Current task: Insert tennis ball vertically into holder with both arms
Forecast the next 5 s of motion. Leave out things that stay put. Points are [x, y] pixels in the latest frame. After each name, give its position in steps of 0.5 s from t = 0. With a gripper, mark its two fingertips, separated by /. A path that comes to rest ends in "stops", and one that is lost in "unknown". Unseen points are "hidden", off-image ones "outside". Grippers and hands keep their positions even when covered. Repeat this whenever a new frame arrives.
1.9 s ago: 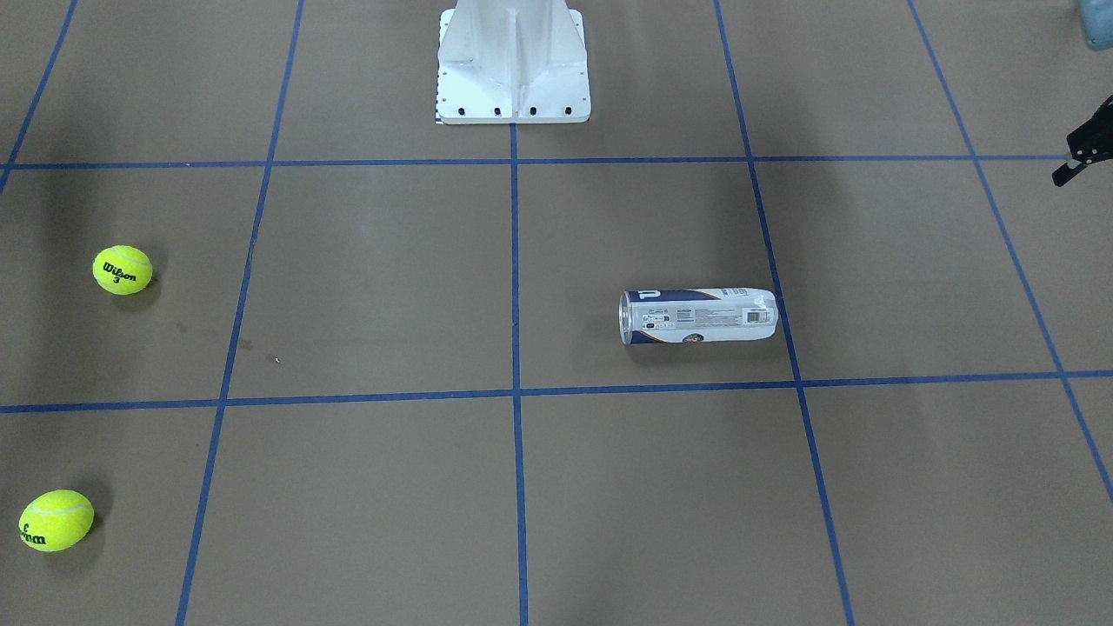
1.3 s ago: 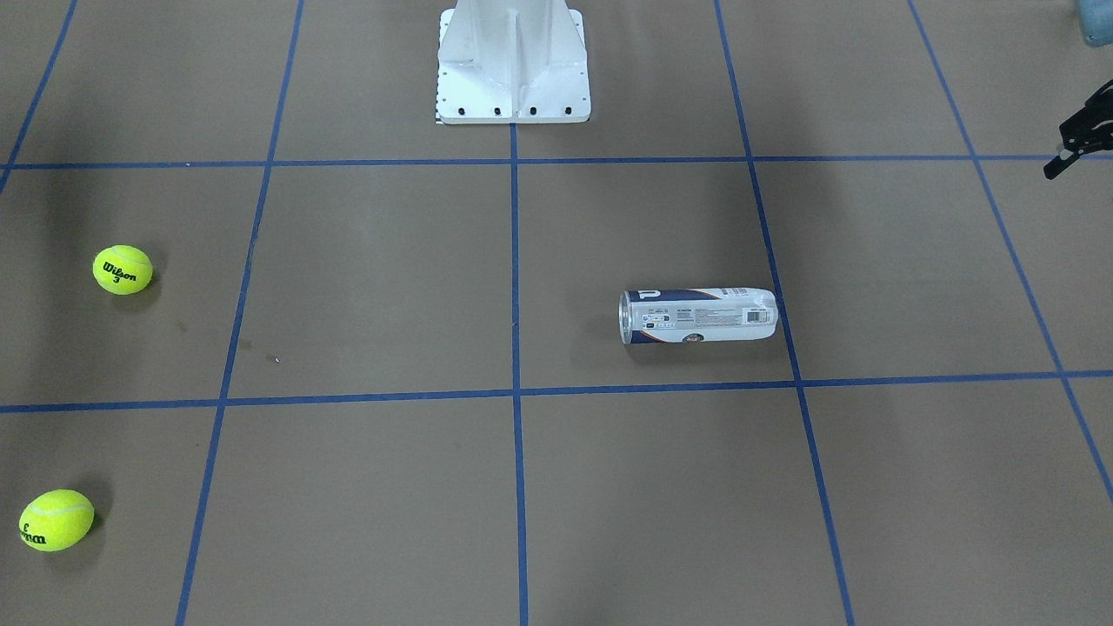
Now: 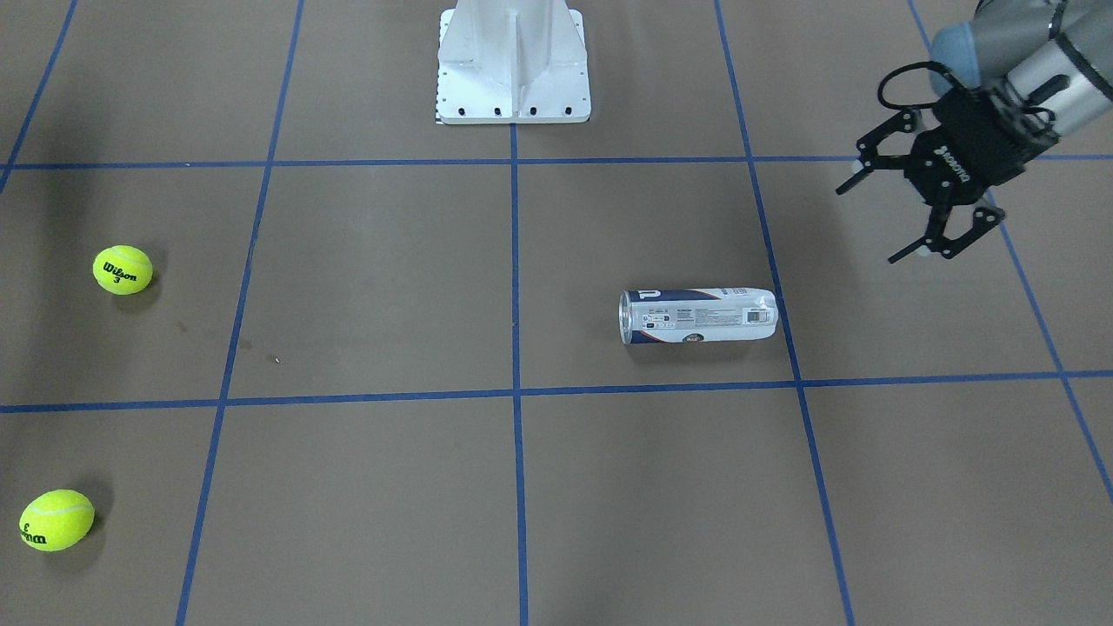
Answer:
robot's left gripper: [891, 259]/[843, 198] [704, 267]/[676, 203] [638, 290]/[624, 229] [626, 316]/[614, 260] [615, 318]/[606, 266] [620, 322]/[614, 273] [626, 331]/[621, 282] [630, 339]/[626, 291] [633, 342]/[629, 294] [630, 346]/[626, 297] [627, 350]/[624, 304]

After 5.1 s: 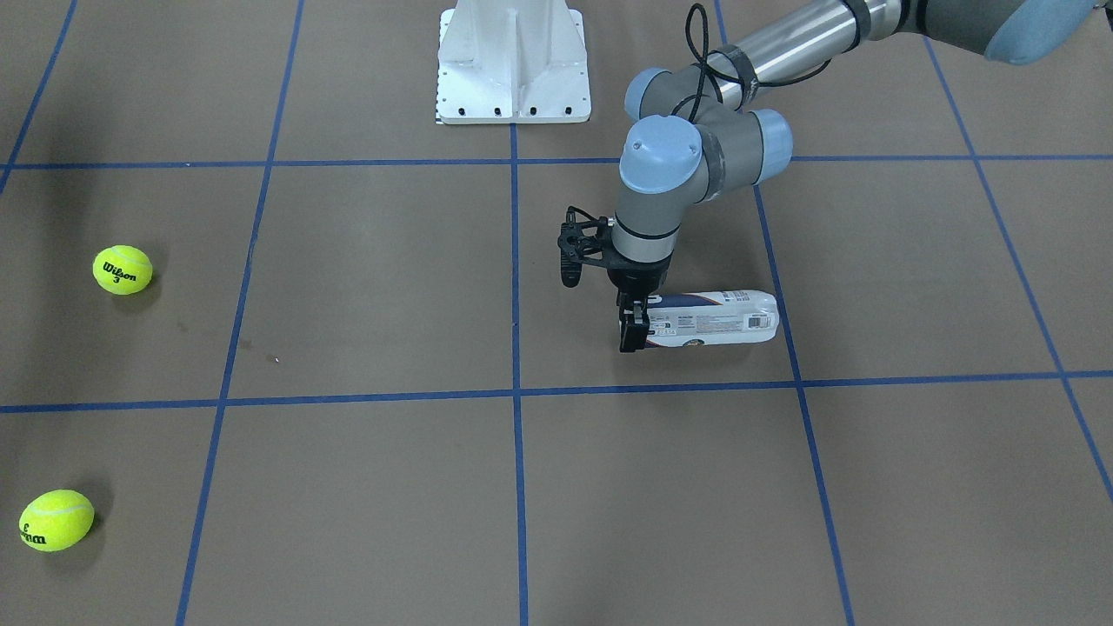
tennis ball can: [699, 318] [664, 307] [614, 294] [550, 279] [516, 267] [513, 260] [512, 253] stops
robot's left gripper: [627, 350]/[624, 305] [608, 338]/[606, 297] [537, 306]/[521, 264] [503, 279]/[476, 231] [514, 272]/[484, 223] [516, 248]/[486, 200] stops
robot's right gripper: outside outside outside outside outside outside outside [96, 242]/[27, 247] [127, 251]/[58, 254] [147, 258]/[80, 261] [152, 268]/[90, 270]

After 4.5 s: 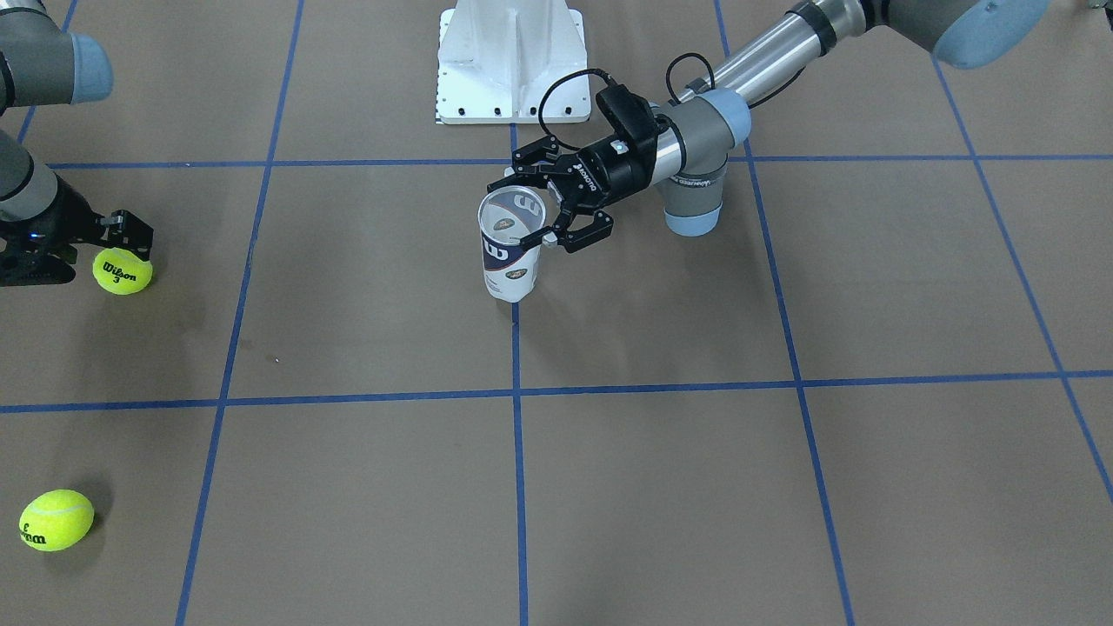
yellow tennis ball: [122, 270] [123, 270] [129, 268] [157, 264] [236, 237] [326, 206] [415, 175] [462, 170] [505, 167] [511, 174] [513, 183]
robot's right gripper: [147, 258]/[79, 260] [152, 267]/[90, 270] [155, 269]/[107, 271] [181, 261]/[134, 265] [249, 252]/[203, 256] [350, 209]/[305, 214] [443, 167]/[397, 173] [516, 163]/[468, 169] [536, 164]/[487, 169] [541, 172]/[494, 176] [541, 180]/[495, 183]

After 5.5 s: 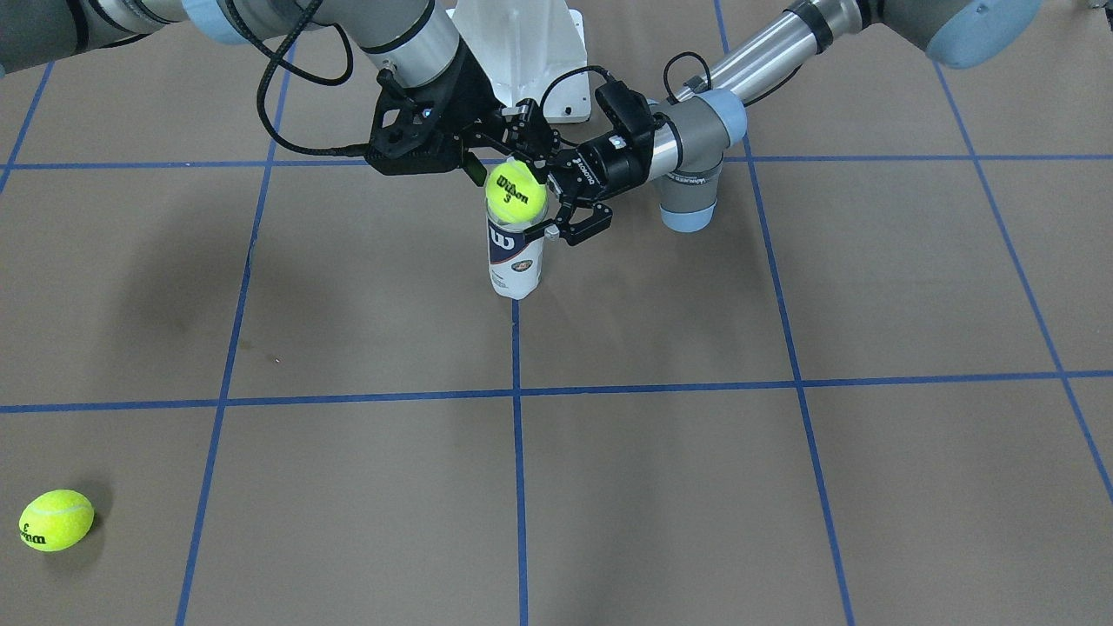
yellow tennis ball: [515, 191] [511, 220] [508, 249] [504, 275] stops
robot's right gripper: [542, 180]/[490, 183] [548, 175]/[481, 179] [538, 176]/[472, 180] [452, 195]/[388, 193] [358, 225]/[295, 223] [267, 280]/[202, 276] [172, 356]/[102, 348] [87, 463]/[7, 452] [82, 508]/outside [91, 517]/[11, 510] [89, 526]/[30, 521]

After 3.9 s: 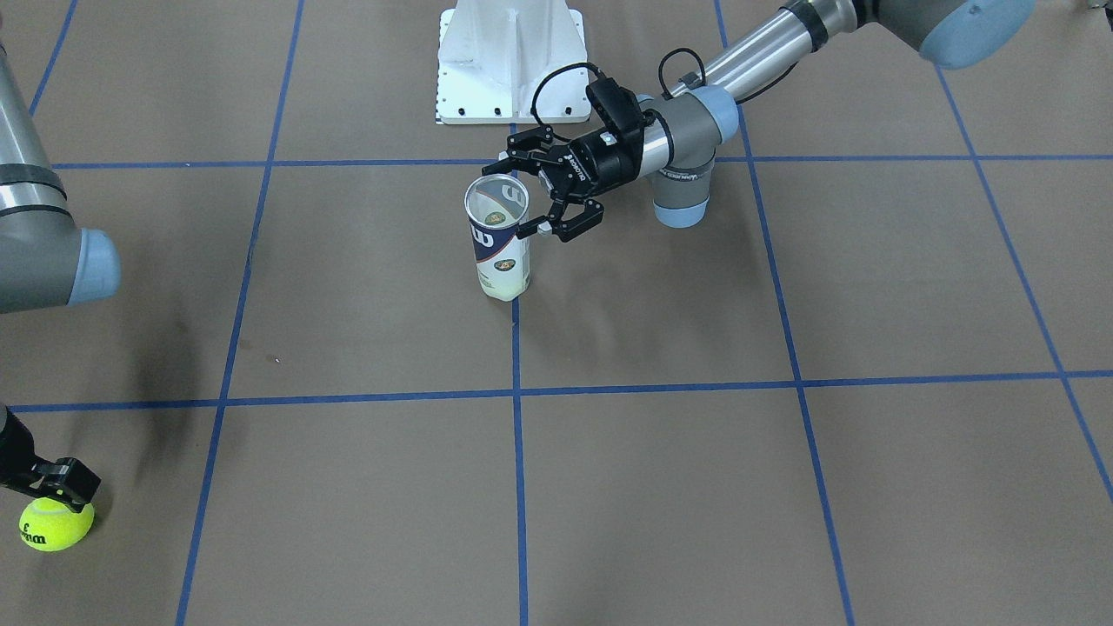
yellow tennis ball: [56, 520] [61, 520] [66, 520] [84, 506] [203, 369] [325, 256] [452, 185] [487, 178] [495, 193] [497, 214] [499, 235]
robot's right gripper: [77, 505]/outside [90, 516]/[9, 509] [87, 524]/[29, 519] [112, 512]/[52, 506] [216, 380]/[159, 368] [376, 245]/[326, 235] [486, 183]/[437, 177] [520, 177]/[471, 171] [527, 189]/[478, 182] [528, 193]/[479, 186] [535, 191]/[468, 182]

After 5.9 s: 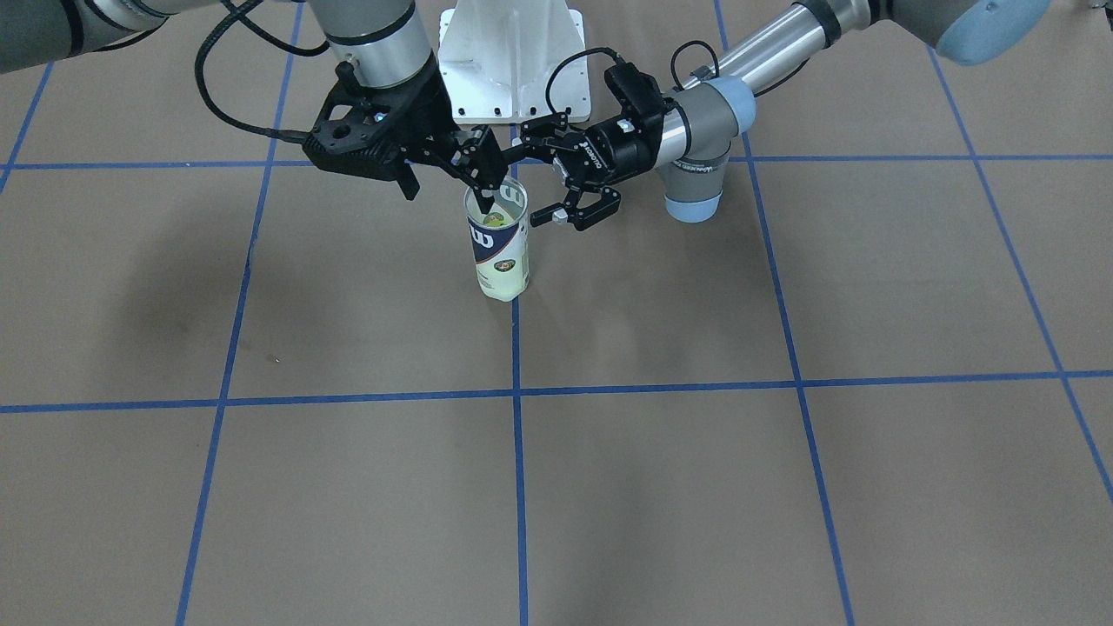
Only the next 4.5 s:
robot's left gripper: [533, 218]/[500, 164] [632, 227]/[581, 178] [774, 301]/[697, 275] [901, 372]/[815, 365] [1017, 443]/[928, 439] [1095, 404]/[1017, 397] outside/[1053, 339] [1092, 288]/[1041, 296] [1089, 255]/[1041, 264] outside/[1087, 250]
robot's right gripper: [484, 211]/[415, 199] [403, 247]/[332, 235] [299, 293]/[222, 281] [164, 346]/[79, 335] [89, 380]/[3, 371] [2, 407]/outside outside outside outside outside

